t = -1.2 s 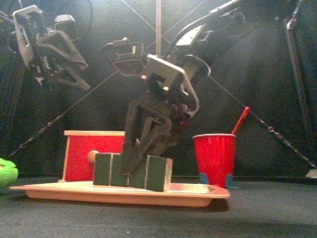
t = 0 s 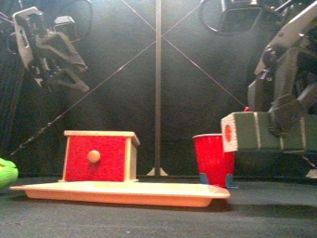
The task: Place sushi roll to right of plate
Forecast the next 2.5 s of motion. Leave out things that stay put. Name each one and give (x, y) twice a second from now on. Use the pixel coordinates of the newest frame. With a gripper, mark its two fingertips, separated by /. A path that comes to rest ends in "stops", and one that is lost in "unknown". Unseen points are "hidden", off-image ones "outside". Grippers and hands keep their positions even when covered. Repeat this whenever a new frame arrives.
green toy sushi roll: (275, 132) (297, 140) (308, 153) (308, 156) (310, 174) (311, 185)
robot's right gripper: (288, 118)/(261, 129) outside/(291, 140) outside/(297, 147) outside/(293, 146) outside/(289, 147) outside/(289, 146)

